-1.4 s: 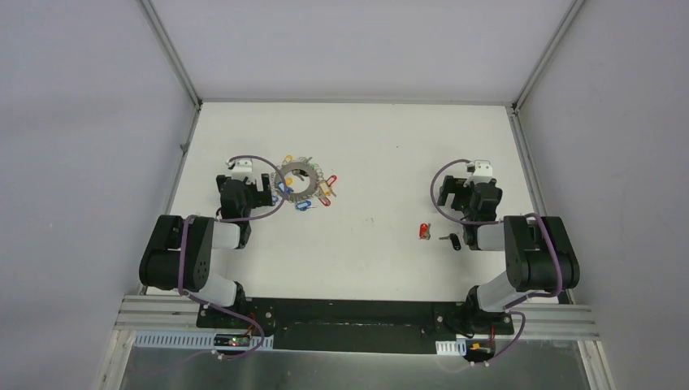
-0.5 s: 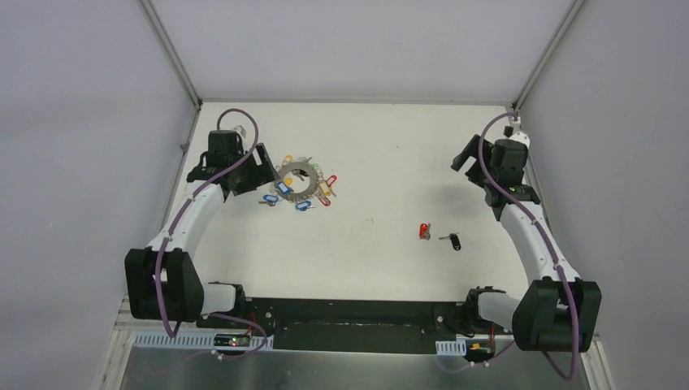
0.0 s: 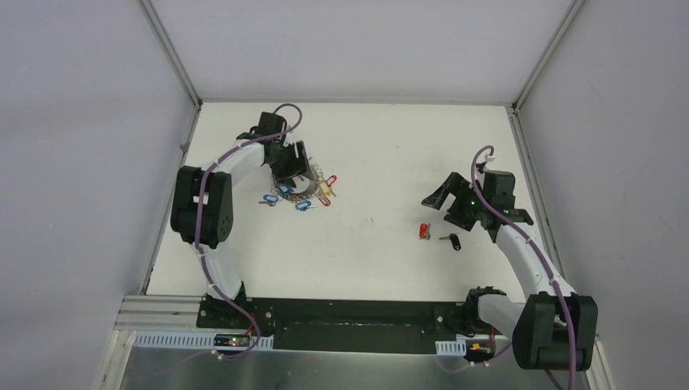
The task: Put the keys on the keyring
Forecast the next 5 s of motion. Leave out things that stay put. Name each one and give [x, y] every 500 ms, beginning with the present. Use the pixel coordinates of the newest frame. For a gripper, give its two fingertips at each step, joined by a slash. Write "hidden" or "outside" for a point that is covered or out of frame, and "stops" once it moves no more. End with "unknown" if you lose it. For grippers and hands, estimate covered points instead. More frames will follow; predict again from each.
large metal keyring with tagged keys: [298, 182] [313, 201] [328, 221] [341, 238] stops
robot's left gripper: [298, 185]/[313, 179] [311, 184]/[327, 180] [339, 223]/[356, 221] [347, 233]/[365, 230] [320, 240]/[336, 234] [309, 255]/[324, 248] [315, 247]/[329, 242] [309, 244]/[323, 239] [307, 254]/[320, 247] [308, 252]/[320, 247] [325, 237]/[337, 235]
robot's right gripper: [423, 201]/[443, 216] [418, 205]/[437, 218] [416, 210]/[433, 222] [410, 212]/[425, 225] [379, 222]/[394, 231] [357, 235]/[373, 239] [352, 249]/[366, 252] [364, 230]/[377, 234] [367, 234]/[367, 234] [367, 254]/[367, 254] [372, 241]/[374, 241]

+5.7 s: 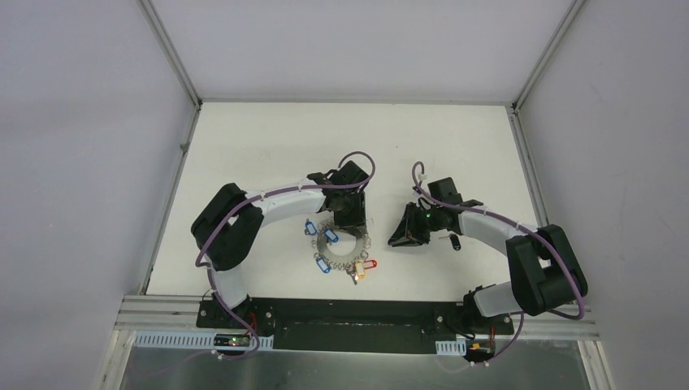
large metal keyring with tagged keys: [342, 243] [342, 243] [342, 243] [343, 243] [344, 242] [347, 238] [355, 244] [363, 249] [366, 252] stops
robot's left gripper: [356, 234]/[365, 233] [361, 234]/[366, 234] [364, 236]/[368, 236] [366, 236]/[366, 236] [364, 234]/[364, 234] [366, 219]/[366, 219] [368, 225]/[368, 225] [369, 233]/[369, 233] stops
robot's right gripper: [389, 242]/[391, 243] [391, 243]/[393, 245] [391, 243]/[393, 245] [391, 243]/[394, 245] [393, 241]/[398, 243] [390, 223]/[404, 226] [390, 210]/[401, 200] [387, 222]/[390, 207] [376, 234]/[376, 223] [370, 237]/[370, 234] [370, 238]/[370, 238]

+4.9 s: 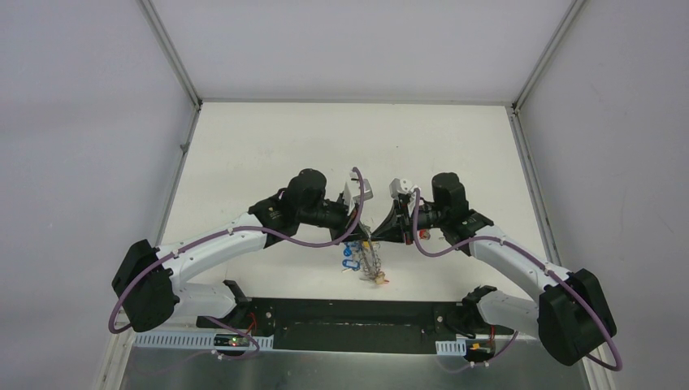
robot's right gripper: [370, 238]/[370, 238] [372, 239]/[372, 239] [373, 241]/[373, 241] [373, 242]/[373, 242] [373, 242]/[373, 242] [378, 252]/[378, 237] [378, 252]/[379, 238] [377, 254]/[377, 249] [378, 261]/[378, 256] [380, 248]/[382, 240] [382, 249]/[382, 240]

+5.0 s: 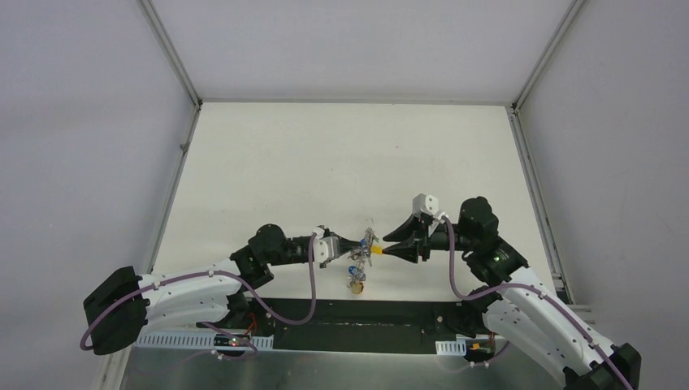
large metal keyring with tagged keys: [362, 259] [363, 255] [362, 256] [361, 254] [361, 256] [370, 261] [378, 268] [382, 261] [382, 261] [376, 256] [373, 253]
robot's left gripper: [361, 244]/[361, 244] [361, 240]/[361, 240] [361, 241]/[361, 241] [364, 239]/[364, 239] [356, 216]/[365, 248] [340, 212]/[352, 245] [352, 228]/[356, 262] [363, 230]/[364, 262] [368, 232]/[368, 260] [369, 235]/[370, 259] [371, 237]/[371, 253]
robot's right gripper: [381, 250]/[382, 240] [374, 245]/[374, 238] [370, 246]/[370, 240] [366, 246]/[366, 243] [366, 242]/[366, 242] [374, 249]/[374, 249] [383, 256]/[383, 256] [387, 249]/[387, 249] [385, 245]/[385, 245] [378, 240]/[378, 240] [377, 239]/[377, 239]

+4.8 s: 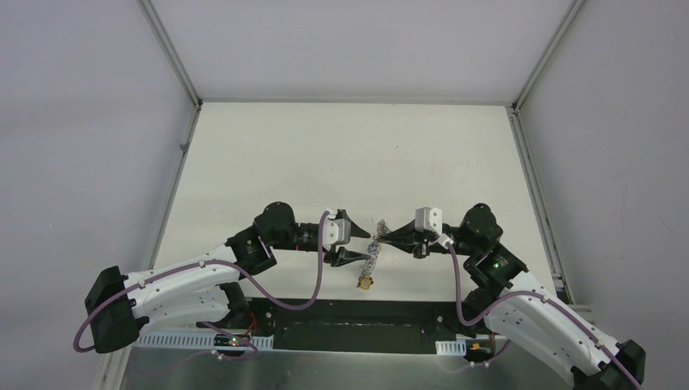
large metal keyring with tagged keys: [374, 252] [372, 255] [374, 256] [374, 235] [384, 200] [404, 189] [430, 185] [439, 183] [442, 184] [442, 188] [440, 190]
key with red tag: hidden hidden hidden hidden [425, 231] [425, 231] [425, 231] [425, 231] hidden hidden [399, 247]
robot's left gripper: [370, 237]/[371, 254] [370, 238]/[370, 253] [366, 231]/[367, 255] [352, 220]/[357, 260] [328, 221]/[343, 252] [343, 239]/[360, 259] [397, 237]/[408, 252] [424, 233]/[432, 247] [429, 233]/[433, 240] [427, 239]/[427, 239] [404, 246]/[404, 246]
robot's right gripper: [377, 238]/[377, 238] [376, 241]/[376, 241] [375, 241]/[375, 241] [372, 216]/[372, 216] [389, 175]/[389, 175] [414, 165]/[414, 165] [443, 165]/[443, 165] [454, 168]/[454, 168] [456, 169]/[456, 169] stops

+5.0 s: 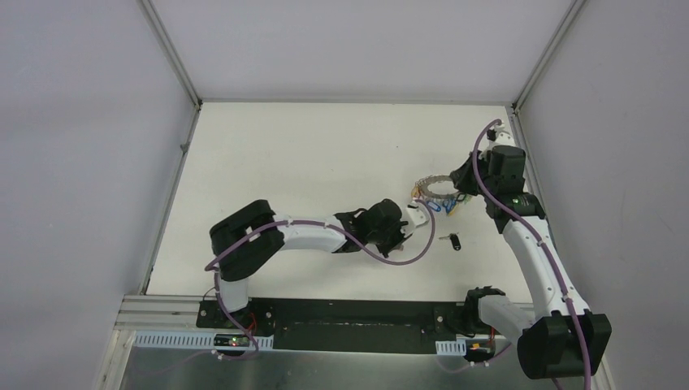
large metal keyring with tagged keys: [439, 190] [414, 200] [398, 230] [405, 236] [409, 233] [412, 225] stops
key with red tag: [399, 247] [351, 254] [342, 260] [341, 261] stops
robot's left gripper: [400, 247]/[400, 247] [354, 251]/[354, 251] [330, 256]/[337, 263] [327, 260]/[337, 265] [317, 260]/[332, 258] [322, 264]/[336, 260] [336, 264]/[344, 262] [335, 270]/[340, 269] stops
robot's right gripper: [452, 174]/[452, 174] [420, 187]/[420, 187] [407, 215]/[407, 215] [418, 221]/[418, 221] [425, 215]/[425, 215] [430, 211]/[430, 211] [417, 204]/[417, 204] stops

